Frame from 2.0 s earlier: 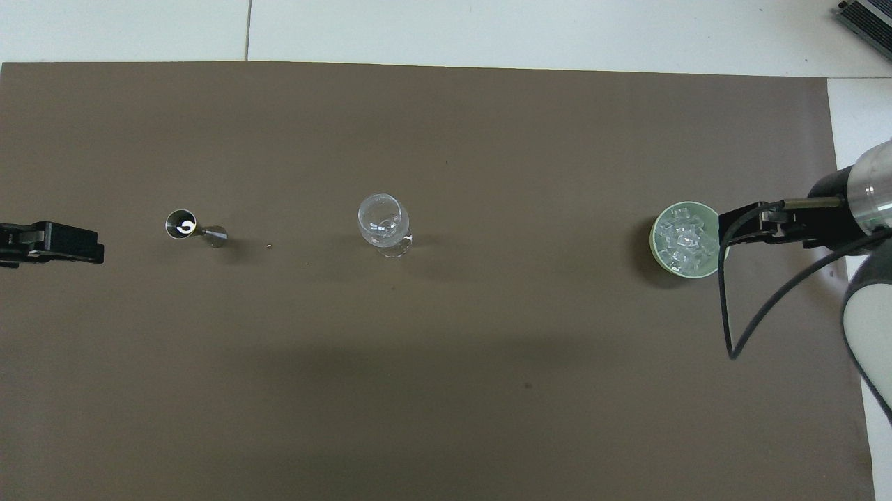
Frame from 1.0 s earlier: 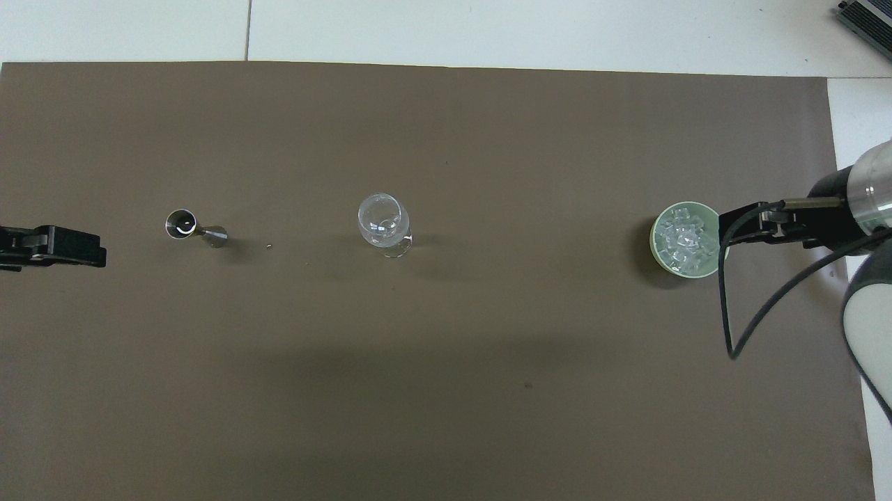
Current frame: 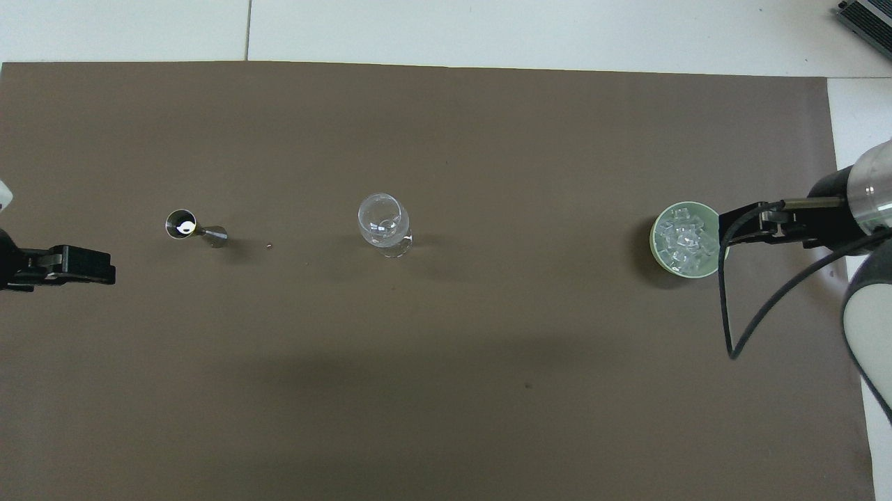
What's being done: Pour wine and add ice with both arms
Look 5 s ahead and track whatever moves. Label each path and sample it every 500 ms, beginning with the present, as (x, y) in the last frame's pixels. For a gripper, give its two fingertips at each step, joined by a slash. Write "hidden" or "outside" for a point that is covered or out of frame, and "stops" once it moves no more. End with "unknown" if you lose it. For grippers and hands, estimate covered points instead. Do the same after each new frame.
robot's left gripper: (106, 274)/(29, 282) (107, 279)/(31, 290) (101, 284)/(27, 308) (115, 272)/(55, 320) (113, 260)/(70, 321) (110, 252)/(80, 318) (115, 247)/(98, 313) (125, 250)/(121, 311) (118, 246)/(135, 299) (107, 250)/(135, 295) (105, 243)/(142, 280)

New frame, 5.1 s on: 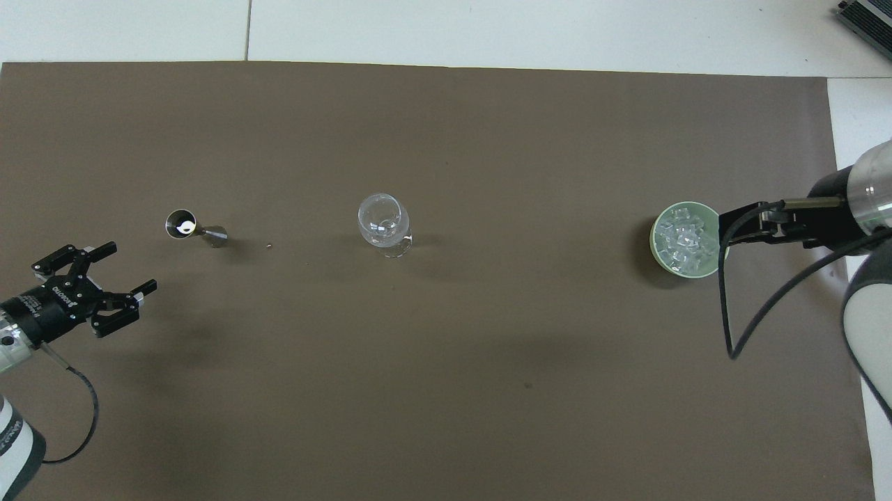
robot's left gripper: (111, 244)/(150, 278) (134, 242)/(174, 272) (157, 239)/(198, 267) (165, 230)/(207, 257) (168, 225)/(210, 251) (170, 225)/(212, 251) (170, 223)/(212, 249) (182, 215)/(224, 240) (182, 215)/(223, 240) (187, 213)/(220, 233) (191, 212)/(218, 228)

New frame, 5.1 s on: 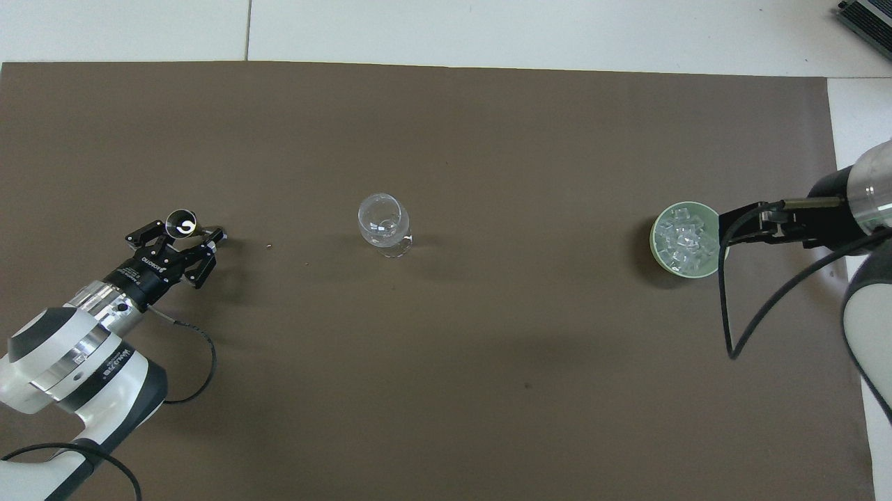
steel jigger: (198, 230) (198, 230) (198, 230) (196, 229) (194, 225) (192, 216) (204, 201) (222, 186) (246, 183) (274, 180) (303, 188)
robot's left gripper: (191, 212)/(217, 228) (191, 212)/(216, 227) (190, 213)/(210, 225) (192, 213)/(210, 224) (196, 215)/(207, 221) (195, 207)/(205, 213) (198, 188)/(209, 194) (224, 177)/(234, 184) (247, 173)/(258, 181) (276, 165)/(288, 173) (309, 179)/(320, 187)

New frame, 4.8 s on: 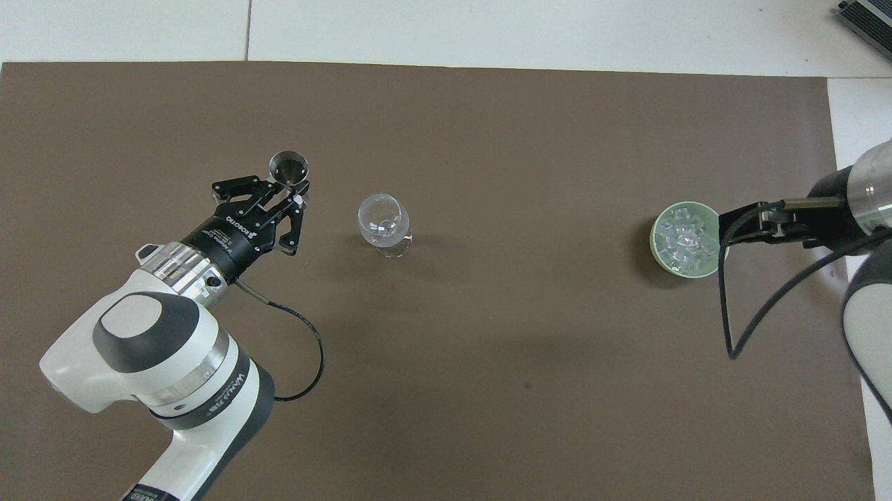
steel jigger: (288, 182) (318, 194) (332, 204) (331, 203) (336, 203) (339, 204) (340, 205) (344, 205) (346, 205) (339, 195) (336, 192)
robot's left gripper: (290, 170)/(301, 178) (321, 183)/(332, 192) (338, 189)/(348, 198) (333, 184)/(343, 194) (334, 183)/(344, 193) (337, 183)/(346, 194) (335, 183)/(343, 194) (339, 184)/(345, 195) (340, 184)/(345, 195) (332, 175)/(337, 187) (329, 173)/(333, 185)

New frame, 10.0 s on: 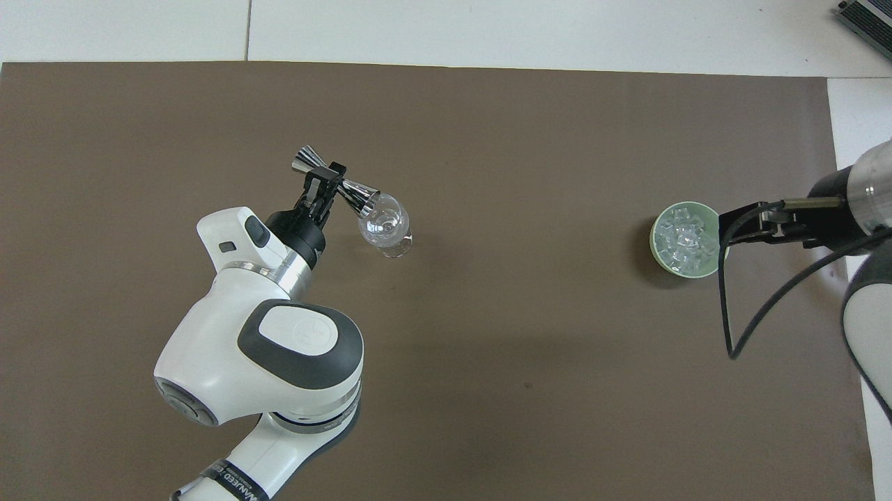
steel jigger: (337, 181) (337, 181) (332, 184) (330, 183) (330, 178) (316, 170) (273, 152) (231, 136) (200, 137) (187, 157) (171, 180)
robot's left gripper: (336, 162)/(334, 172) (336, 162)/(333, 172) (327, 168)/(327, 178) (324, 163)/(327, 175) (323, 162)/(330, 173) (308, 154)/(319, 164) (264, 140)/(277, 148) (219, 126)/(233, 134) (197, 129)/(210, 135) (184, 148)/(196, 154) (173, 174)/(183, 180)
robot's right gripper: (809, 239)/(730, 236) (809, 239)/(731, 236) (803, 239)/(728, 234) (808, 239)/(733, 233) (814, 238)/(736, 233) (812, 238)/(734, 233) (813, 238)/(735, 233) (813, 238)/(735, 234) (808, 220)/(736, 212) (768, 209)/(707, 202) (735, 223)/(683, 216)

